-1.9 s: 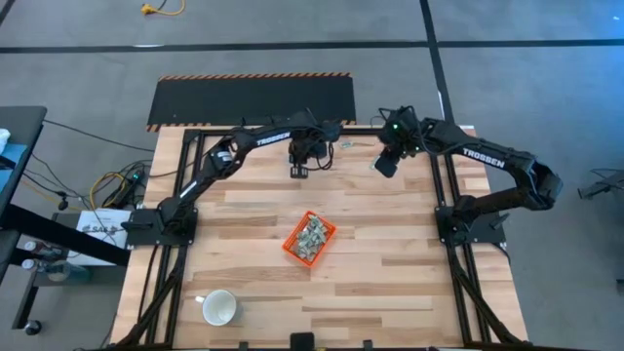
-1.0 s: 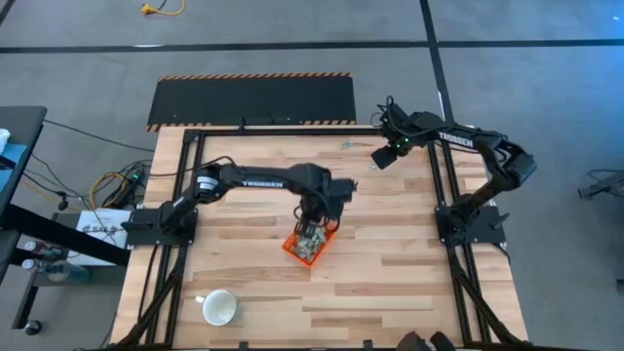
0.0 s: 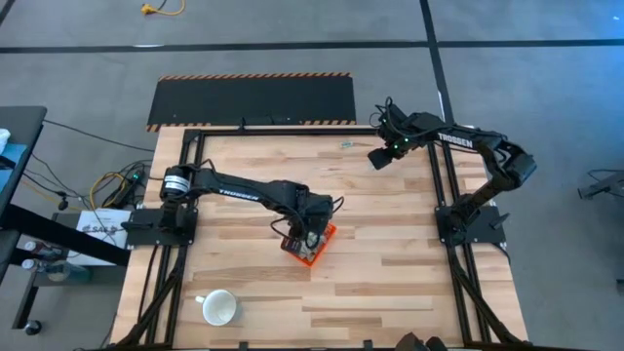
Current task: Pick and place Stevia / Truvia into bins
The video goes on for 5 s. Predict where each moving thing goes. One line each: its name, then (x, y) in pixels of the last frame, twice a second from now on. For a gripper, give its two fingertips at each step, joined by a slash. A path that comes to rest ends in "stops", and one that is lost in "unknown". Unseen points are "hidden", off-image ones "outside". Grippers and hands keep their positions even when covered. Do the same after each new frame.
robot's left gripper: (308, 230)/(306, 235) (301, 217)/(299, 224) (298, 199)/(296, 205) (295, 195)/(294, 201) (292, 199)/(291, 205) (293, 198)/(292, 204) (294, 198)/(292, 204) (293, 198)/(292, 204) (293, 198)/(292, 204) (290, 195)/(289, 201) (285, 181)/(285, 187)
robot's right gripper: (379, 161)/(386, 158) (376, 162)/(385, 160) (370, 166)/(378, 165) (368, 169)/(376, 169) (365, 170)/(373, 169) (370, 167)/(373, 158) (369, 166)/(370, 158) (373, 169)/(374, 162) (373, 161)/(373, 161) (352, 167)/(352, 167) (313, 214)/(313, 213)

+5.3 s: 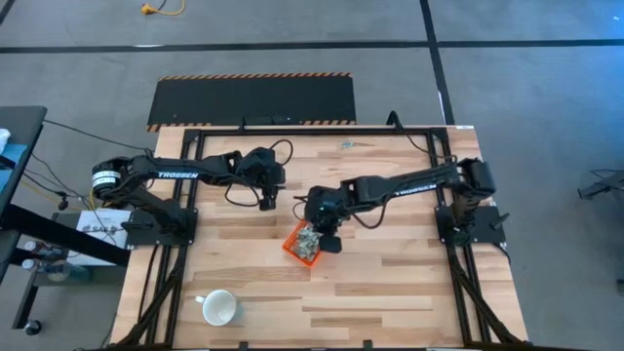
robot's right gripper: (314, 231)/(314, 230) (314, 228)/(314, 222) (326, 196)/(327, 190) (343, 156)/(344, 150) (350, 148)/(353, 140) (346, 150)/(348, 144) (348, 148)/(349, 144) (346, 151)/(346, 150) (334, 157)/(334, 157) (321, 216)/(321, 216) (315, 238)/(315, 236)

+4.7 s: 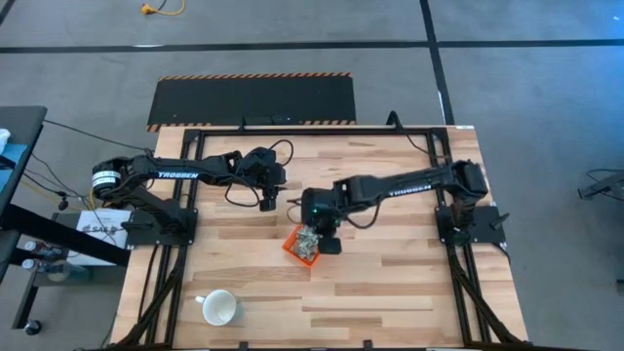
robot's left gripper: (287, 182)/(287, 188) (287, 182)/(287, 188) (287, 182)/(287, 188) (293, 181)/(293, 187) (279, 151)/(280, 159) (215, 142)/(216, 150) (170, 149)/(170, 158) (148, 158)/(148, 167) (174, 162)/(174, 169) (212, 172)/(213, 175) (227, 178)/(227, 179)
robot's right gripper: (315, 232)/(315, 231) (316, 238)/(315, 234) (330, 220)/(330, 217) (348, 201)/(348, 201) (374, 179)/(374, 179) (397, 174)/(397, 174) (420, 172)/(420, 172) (442, 171)/(442, 171) (426, 173)/(426, 173) (410, 183)/(410, 183) (402, 186)/(402, 186)

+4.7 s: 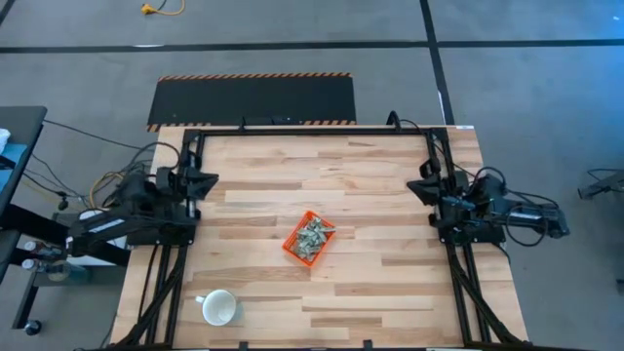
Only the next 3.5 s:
robot's left gripper: (218, 175)/(218, 177) (229, 179)/(229, 179) (238, 181)/(238, 181) (243, 184)/(243, 184) stops
robot's right gripper: (407, 184)/(407, 184) (401, 185)/(401, 185) (391, 194)/(391, 194) stops

